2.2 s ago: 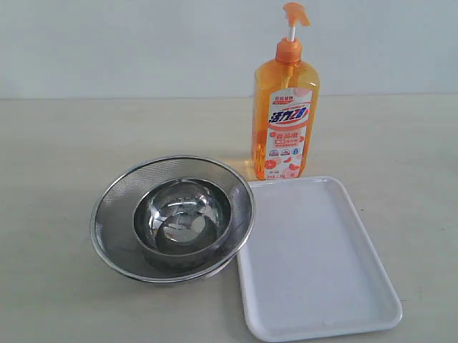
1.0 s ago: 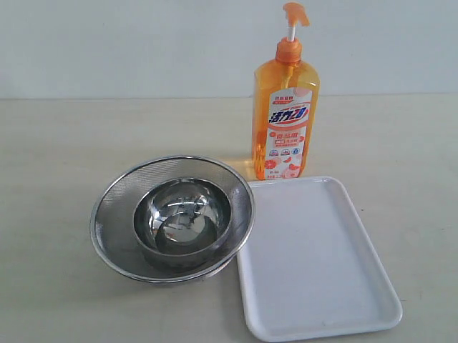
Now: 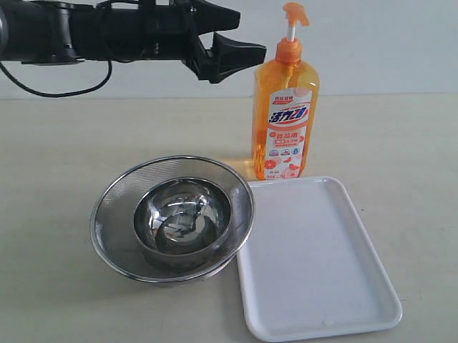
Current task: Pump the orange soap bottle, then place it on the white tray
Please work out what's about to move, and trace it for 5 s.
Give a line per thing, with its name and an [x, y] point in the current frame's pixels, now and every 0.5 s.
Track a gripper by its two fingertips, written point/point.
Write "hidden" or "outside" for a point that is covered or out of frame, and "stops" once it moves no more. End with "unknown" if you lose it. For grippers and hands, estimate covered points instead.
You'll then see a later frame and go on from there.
orange soap bottle: [285, 110] [285, 110] [285, 110] [284, 109] [281, 88] [278, 71] [212, 53] [68, 39] [34, 68] [34, 107] [34, 145]
robot's left gripper: [242, 21]/[266, 53] [276, 37]/[300, 65] [283, 41]/[309, 68] [294, 45]/[306, 56] [290, 35]/[303, 46] outside outside outside outside outside outside/[7, 59]

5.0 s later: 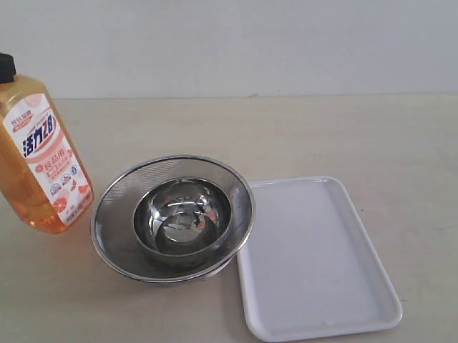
orange soap bottle: [34, 145] [44, 164] [49, 167] [52, 168] [52, 168] [52, 168] [52, 168] [52, 168] [56, 164] [61, 159] [61, 159]
robot's left gripper: outside/[7, 59] [8, 87]/[36, 87] [13, 85]/[57, 86] outside/[52, 84] outside/[29, 128] outside/[40, 192] [6, 166]/[50, 188] [6, 173]/[65, 198] [25, 168]/[80, 188] [16, 170]/[72, 195] [11, 170]/[73, 195]

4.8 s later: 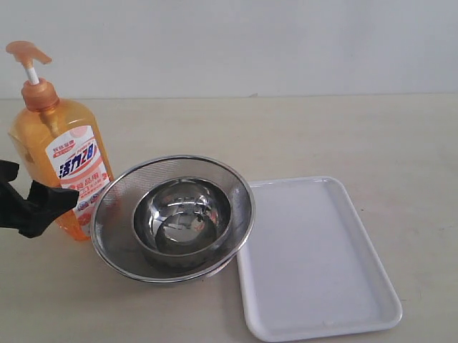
orange soap bottle: [61, 159] [61, 159] [61, 159] [68, 154] [76, 155] [69, 159] [21, 146] [20, 150] [41, 176] [50, 179] [58, 177]
robot's left gripper: [17, 170]/[72, 195] [4, 170]/[69, 191] [25, 165]/[85, 186] [46, 163]/[101, 183] [57, 165]/[93, 179] [48, 169]/[86, 181] outside/[33, 166] outside/[38, 173] [1, 180]/[56, 201] [16, 175]/[72, 200] [18, 178]/[73, 203]

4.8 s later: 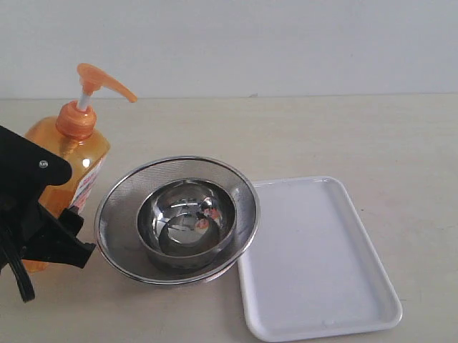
orange soap bottle: [56, 182] [62, 169] [64, 169] [62, 175] [64, 186] [65, 184] [66, 184] [67, 183] [68, 184] [69, 185] [64, 187]
robot's left gripper: [14, 184]/[68, 209] [24, 172]/[78, 197] [25, 171]/[79, 197] [26, 177]/[80, 202] [28, 190]/[82, 212] [26, 188]/[80, 210] [30, 187]/[83, 209] [32, 186]/[85, 208] [34, 186]/[87, 208] [35, 186]/[87, 210] [30, 187]/[83, 209]
robot's right gripper: outside outside outside [324, 56]/[326, 56] [297, 34]/[298, 33] [243, 48]/[244, 47] [136, 42]/[138, 42] [83, 62]/[85, 62] [108, 70]/[109, 70] [113, 87]/[114, 86] [108, 97]/[110, 96]

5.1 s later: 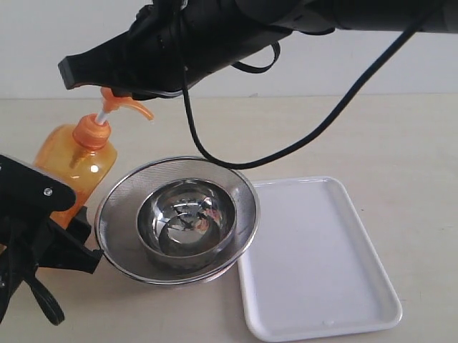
orange soap bottle: [63, 188] [61, 191] [59, 192] [73, 186] [77, 184] [76, 184] [76, 184] [75, 185] [72, 186] [67, 189] [62, 192]
robot's left gripper: [29, 187]/[82, 209] [28, 189]/[81, 211] [25, 190]/[78, 212] [36, 183]/[88, 206] [45, 180]/[96, 204] [45, 180]/[97, 204] [45, 180]/[96, 203] [44, 180]/[96, 203] [43, 180]/[95, 204] [36, 184]/[88, 207] [29, 187]/[81, 209]
robot's right gripper: [109, 98]/[110, 98] [105, 111]/[106, 110] [99, 122]/[100, 121] [106, 131]/[108, 130] [131, 35]/[133, 35] [131, 87]/[132, 87] [126, 78]/[128, 78] [125, 82]/[126, 82] [120, 92]/[121, 92] [108, 113]/[109, 113] [108, 128]/[109, 128]

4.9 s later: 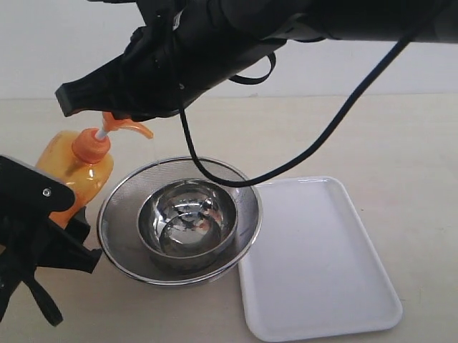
orange soap bottle: [61, 193] [68, 188] [72, 184] [67, 185] [60, 190] [54, 194] [41, 193] [23, 202] [51, 121] [115, 66] [238, 72]
robot's left gripper: [30, 186]/[82, 208] [28, 187]/[81, 209] [42, 179]/[94, 202] [42, 179]/[96, 199] [24, 184]/[81, 199] [24, 184]/[81, 198] [12, 187]/[70, 197] outside/[39, 204] outside/[43, 146] outside [211, 31]/[267, 45]
robot's right gripper: [108, 127]/[109, 127] [107, 122]/[109, 122] outside [377, 70]/[379, 70] outside [457, 171]/outside stops

